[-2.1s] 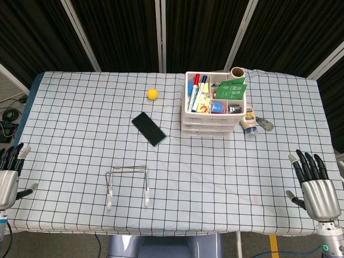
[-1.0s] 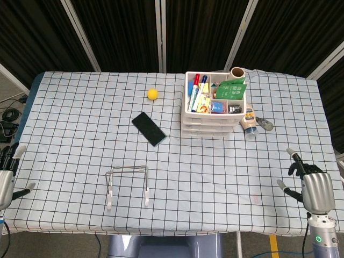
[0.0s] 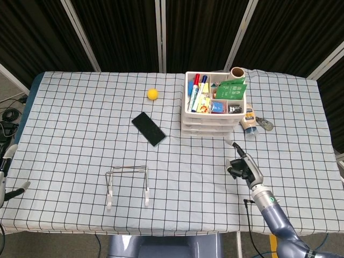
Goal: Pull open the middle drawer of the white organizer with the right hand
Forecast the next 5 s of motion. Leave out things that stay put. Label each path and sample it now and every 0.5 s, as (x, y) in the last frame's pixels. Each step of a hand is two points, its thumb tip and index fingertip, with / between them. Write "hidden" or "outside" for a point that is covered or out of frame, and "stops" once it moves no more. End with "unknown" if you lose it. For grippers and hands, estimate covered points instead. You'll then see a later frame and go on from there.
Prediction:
right robot hand: (227, 160)/(226, 140) (214, 156)/(213, 138) (208, 150)/(207, 136) (205, 147)/(203, 133) (202, 146)/(200, 132) (200, 143)/(200, 131) (199, 142)/(201, 131) (200, 142)/(202, 130) (204, 141)/(205, 129) (200, 140)/(201, 129) (198, 144)/(200, 133)

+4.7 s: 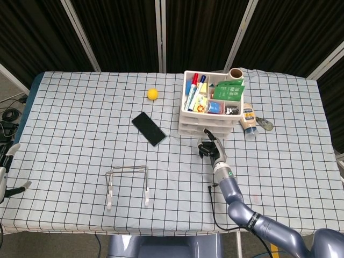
white plastic drawer organizer: (210, 104) (209, 105) (207, 110) (207, 110) (210, 114) (211, 117) stops
clear plastic drawer: (207, 114) (205, 120) (204, 127) (205, 129) (207, 131) (208, 133) stops
right robot hand: (199, 140)/(200, 130) (198, 147)/(199, 135) (198, 152)/(198, 141) (201, 157)/(201, 143) (205, 163)/(208, 146) (208, 166)/(211, 148) (211, 169)/(216, 149) (219, 167)/(220, 148) (225, 164)/(221, 145) (224, 161)/(220, 143) (220, 161)/(216, 144)

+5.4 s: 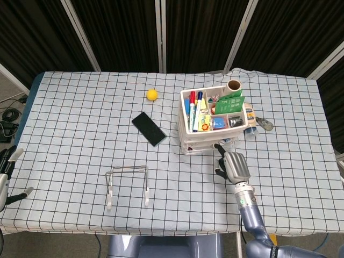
clear plastic drawer: (208, 135) (209, 138) (210, 143) (211, 147) (213, 151) (214, 155) stops
small round white piece: hidden hidden (210, 145) (211, 148) (212, 153) (213, 156) stops
right robot hand: (217, 161)/(212, 147) (214, 159)/(210, 152) (213, 161)/(208, 157) (214, 166)/(209, 160) (217, 171)/(212, 165) (218, 173)/(214, 169) (219, 176)/(214, 172) (217, 177)/(212, 166) (215, 174)/(210, 156) (216, 168)/(213, 153) (218, 162)/(218, 152)

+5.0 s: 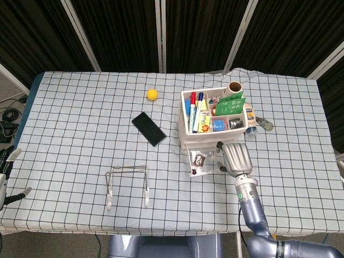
small round white piece: (213, 157) (213, 157) (213, 157) (213, 157) (213, 157) (213, 157) (212, 157) (213, 156) (224, 149) (253, 146) (272, 152)
right robot hand: (218, 162)/(218, 152) (218, 161)/(216, 152) (216, 161)/(214, 153) (215, 160)/(214, 153) (214, 159)/(214, 154) (214, 159)/(214, 154) (214, 159)/(214, 154) (215, 157)/(214, 153) (226, 151)/(226, 147) (256, 148)/(256, 144) (274, 155)/(275, 151)

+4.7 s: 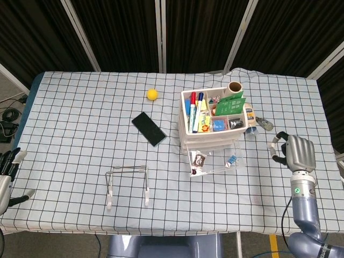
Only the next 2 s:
small round white piece: (269, 146) (274, 157) (276, 161) (277, 165) (279, 169)
right robot hand: (271, 148)/(272, 144) (276, 160)/(276, 156) (278, 163)/(278, 160) (279, 166)/(280, 160) (279, 168)/(286, 151)

